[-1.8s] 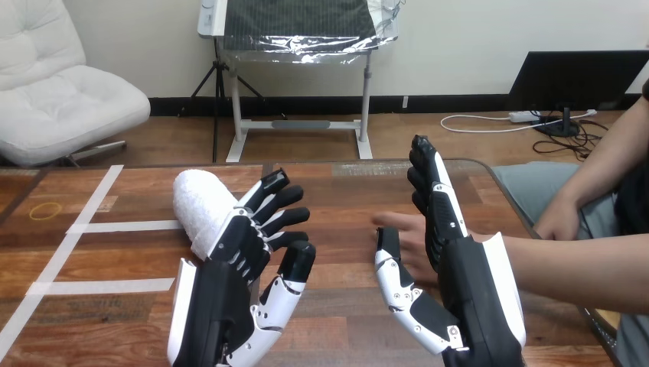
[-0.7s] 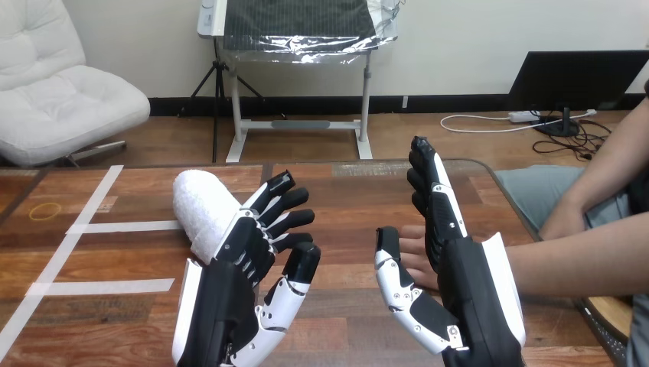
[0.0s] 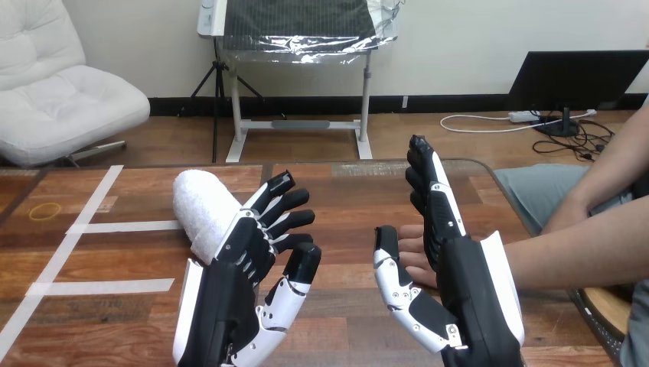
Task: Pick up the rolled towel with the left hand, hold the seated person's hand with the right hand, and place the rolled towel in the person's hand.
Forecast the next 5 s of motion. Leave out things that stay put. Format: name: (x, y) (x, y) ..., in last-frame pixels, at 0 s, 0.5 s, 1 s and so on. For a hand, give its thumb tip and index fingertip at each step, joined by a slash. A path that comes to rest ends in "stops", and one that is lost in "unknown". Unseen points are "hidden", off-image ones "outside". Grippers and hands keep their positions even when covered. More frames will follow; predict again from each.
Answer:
left robot hand: (310, 246)/(289, 173) (312, 247)/(288, 176) (293, 238)/(258, 167) (275, 221)/(228, 150) (268, 211)/(210, 141) (265, 202)/(194, 140) (264, 184)/(182, 133) (263, 180)/(181, 135) (261, 187)/(185, 148) (253, 181)/(173, 148) (247, 174)/(162, 145)
right robot hand: (385, 228)/(418, 137) (385, 226)/(418, 135) (386, 226)/(419, 135) (388, 225)/(421, 135) (392, 224)/(424, 134) (393, 224)/(426, 134) (393, 224)/(426, 134) (393, 224)/(425, 135) (393, 224)/(423, 137) (391, 217)/(418, 130) (391, 214)/(415, 127)
human hand on the left: (398, 231)/(390, 244) (399, 229)/(396, 244) (401, 230)/(398, 246) (403, 231)/(399, 247) (404, 232)/(400, 247) (404, 232)/(400, 247) (404, 232)/(400, 247) (404, 232)/(400, 247) (404, 232)/(400, 247) (404, 234)/(403, 247) (405, 234)/(405, 247)

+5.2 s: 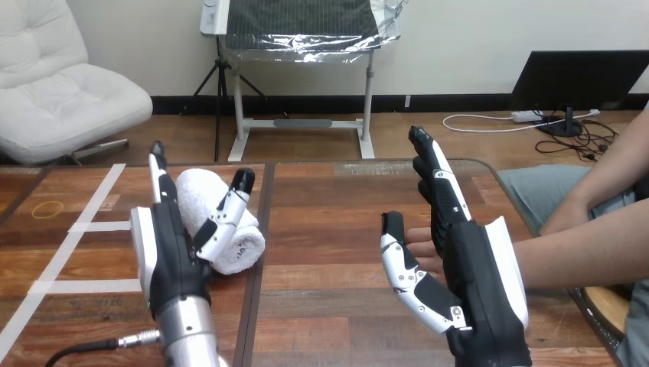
left robot hand: (245, 170)/(157, 143) (244, 157)/(153, 130) (246, 149)/(160, 128) (255, 149)/(176, 137) (264, 149)/(188, 141) (263, 149)/(187, 142) (260, 148)/(182, 141) (252, 144)/(171, 136) (245, 140)/(160, 132) (244, 146)/(158, 140) (244, 160)/(162, 159)

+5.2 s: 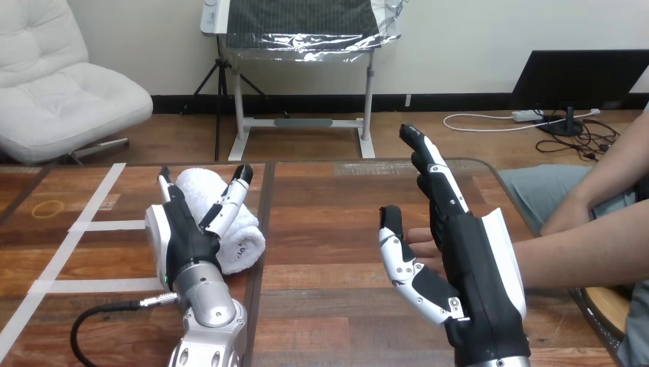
left robot hand: (244, 166)/(164, 167) (249, 171)/(168, 170) (255, 175)/(172, 171) (256, 180)/(174, 176) (257, 185)/(175, 181) (258, 190)/(176, 185) (260, 198)/(176, 189) (262, 206)/(177, 193) (267, 218)/(182, 202) (274, 233)/(196, 207) (271, 244)/(206, 207)

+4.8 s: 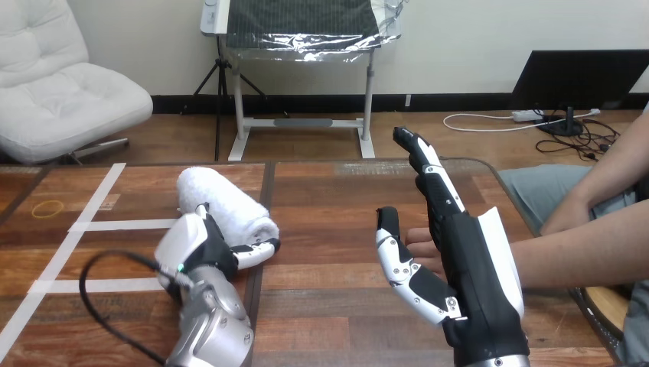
left robot hand: (277, 242)/(206, 205) (262, 246)/(207, 211) (258, 248)/(206, 210) (262, 247)/(211, 208) (265, 246)/(218, 208) (279, 243)/(246, 211) (293, 251)/(272, 201) (284, 254)/(273, 184) (261, 250)/(259, 170) (238, 246)/(245, 156) (238, 251)/(253, 158)

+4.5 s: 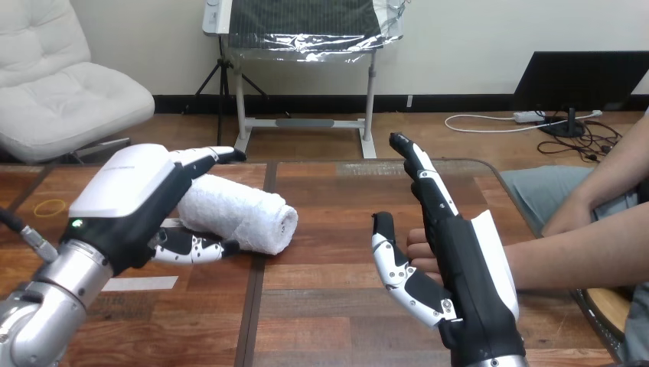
left robot hand: (238, 246)/(245, 156) (238, 251)/(253, 158) (238, 256)/(261, 159) (236, 257)/(270, 162) (234, 254)/(280, 167) (248, 245)/(293, 165) (257, 243)/(301, 170) (255, 254)/(298, 189) (253, 266)/(293, 201) stops

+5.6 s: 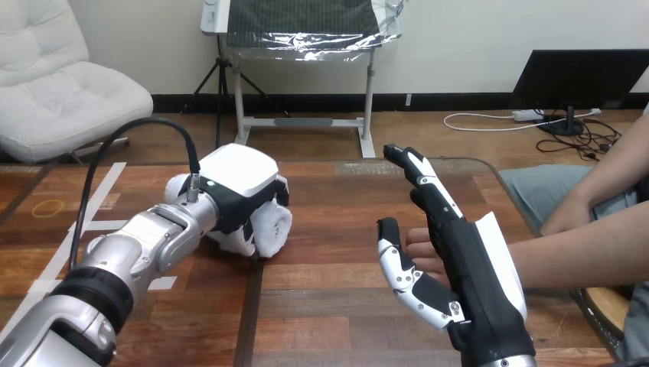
left robot hand: (256, 253)/(286, 203) (260, 248)/(285, 201) (255, 254)/(287, 196) (252, 262)/(283, 196) (250, 265)/(280, 197) (250, 267)/(280, 199) (251, 265)/(281, 196) (252, 260)/(283, 191) (256, 261)/(289, 189) (259, 265)/(295, 186) (261, 269)/(299, 182)
right robot hand: (387, 220)/(385, 149) (388, 218)/(383, 148) (395, 218)/(387, 152) (395, 220)/(385, 156) (394, 222)/(383, 158) (392, 224)/(378, 163) stops

